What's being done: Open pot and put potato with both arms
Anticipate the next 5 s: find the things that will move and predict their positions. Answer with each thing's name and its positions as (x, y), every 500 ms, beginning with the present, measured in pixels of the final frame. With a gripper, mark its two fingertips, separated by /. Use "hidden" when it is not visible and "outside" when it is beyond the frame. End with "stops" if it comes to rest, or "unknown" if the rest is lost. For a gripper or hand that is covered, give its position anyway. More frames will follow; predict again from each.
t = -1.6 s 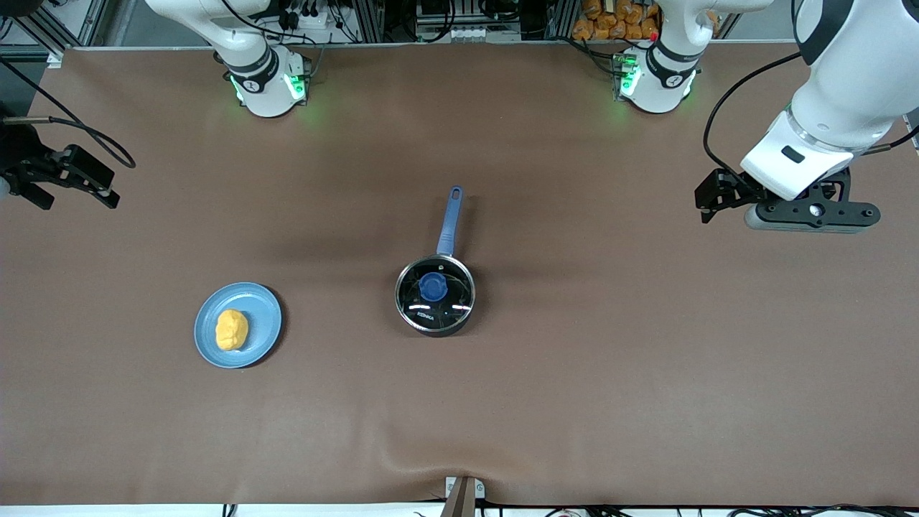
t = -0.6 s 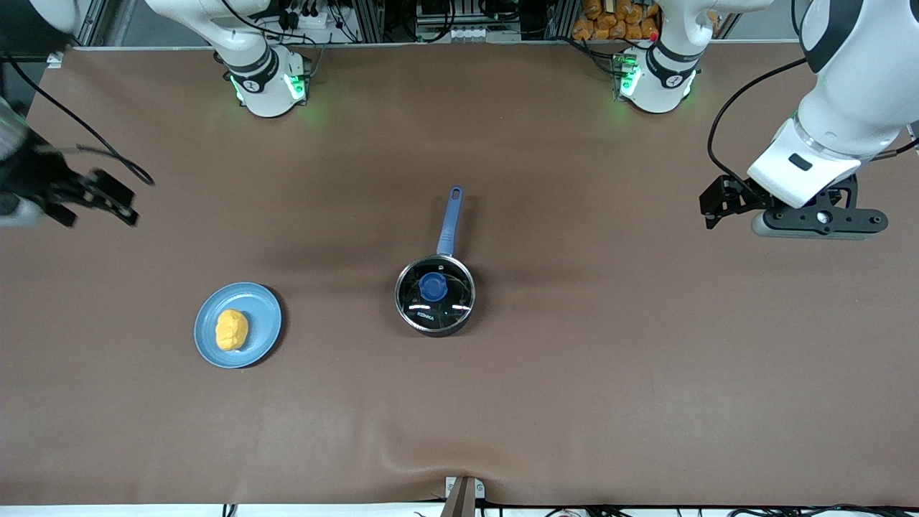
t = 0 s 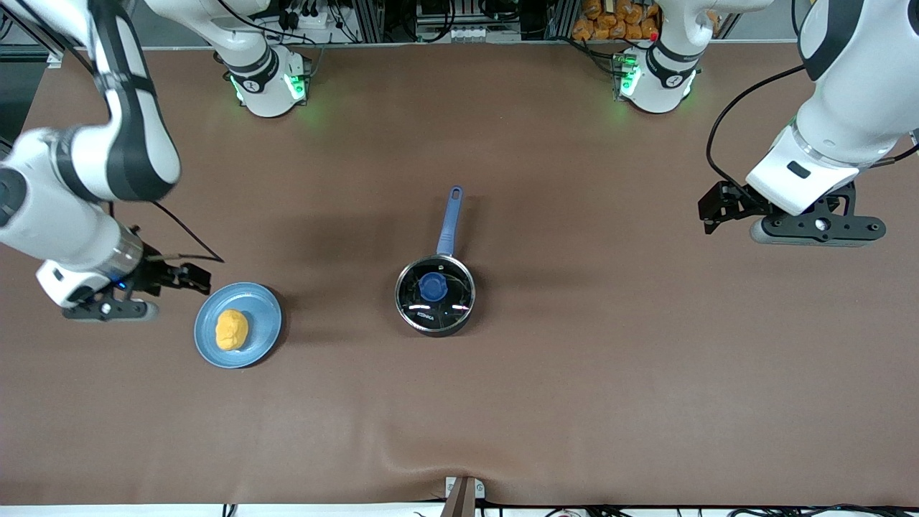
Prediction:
yellow potato: (231, 330) (231, 330) (231, 330) (231, 330) (229, 336) (227, 328) (226, 312) (227, 304) (249, 298) (271, 290) (291, 281)
robot's left gripper: (709, 229)/(770, 232) (724, 235)/(785, 235) (722, 234)/(783, 236) (682, 230)/(742, 233) (530, 244)/(583, 241) (436, 264)/(482, 260) (419, 280)/(462, 276) (420, 288)/(461, 284) (416, 294)/(456, 289) (413, 295)/(454, 291) (415, 296)/(446, 294)
robot's right gripper: (161, 292)/(207, 291) (194, 316)/(235, 315) (208, 326)/(247, 326) (217, 331)/(248, 331) (221, 338)/(243, 338) (219, 328)/(243, 327) (222, 307)/(245, 307) (219, 300)/(244, 298) (243, 295)/(269, 292) (258, 287)/(284, 284) (285, 277)/(311, 273)

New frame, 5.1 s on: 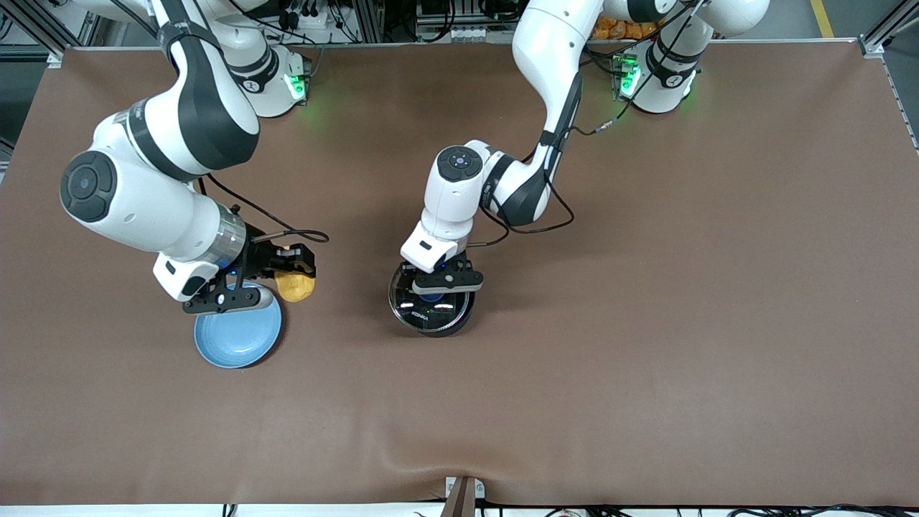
yellow potato: (294, 280) (295, 281) (296, 281) (296, 281) (296, 281) (300, 283) (353, 292) (406, 301) (430, 304) (439, 304) (442, 306)
glass lid with blue knob: (431, 293) (433, 292) (435, 292) (459, 292) (492, 292) (593, 282) (617, 281) (629, 287) (641, 292) stops
robot's left gripper: (415, 296)/(444, 294) (414, 296)/(443, 294) (417, 296)/(442, 295) (441, 297)/(464, 296) (480, 299)/(500, 301) (592, 289)/(615, 293) (600, 291)/(623, 296) (622, 297)/(644, 301) (634, 304)/(654, 307) (637, 305)/(655, 306) (626, 299)/(644, 301)
robot's right gripper: (287, 276)/(313, 272) (290, 277)/(315, 274) (288, 277)/(313, 274) (288, 278)/(313, 274) (289, 277)/(314, 274) (290, 278)/(315, 274) (349, 289)/(374, 286) (404, 303)/(427, 299) (419, 305)/(442, 300) (427, 307)/(449, 302) (431, 308)/(453, 303)

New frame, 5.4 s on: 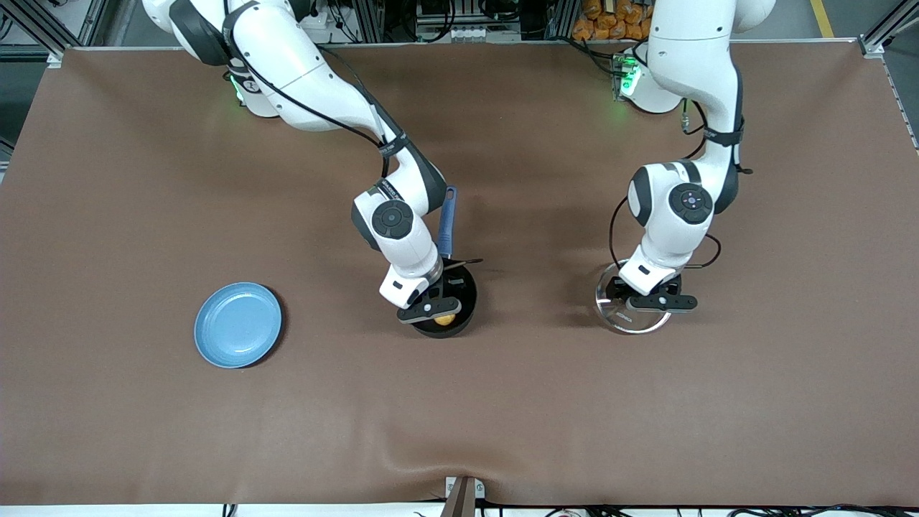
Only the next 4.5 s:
robot's left gripper: (626, 305)/(643, 306) (614, 303)/(642, 303) (606, 305)/(646, 306) (640, 297)/(686, 305) (667, 284)/(721, 297) (695, 268)/(753, 282) (710, 253)/(771, 265) (704, 251)/(763, 257) (703, 235)/(764, 239) (708, 237)/(769, 241)
robot's right gripper: (432, 309)/(453, 305) (424, 312)/(460, 304) (407, 305)/(448, 298) (369, 289)/(415, 284) (327, 292)/(375, 288) (307, 289)/(356, 289) (243, 281)/(295, 284) (125, 237)/(181, 239) (100, 223)/(160, 224) (104, 225)/(163, 227)

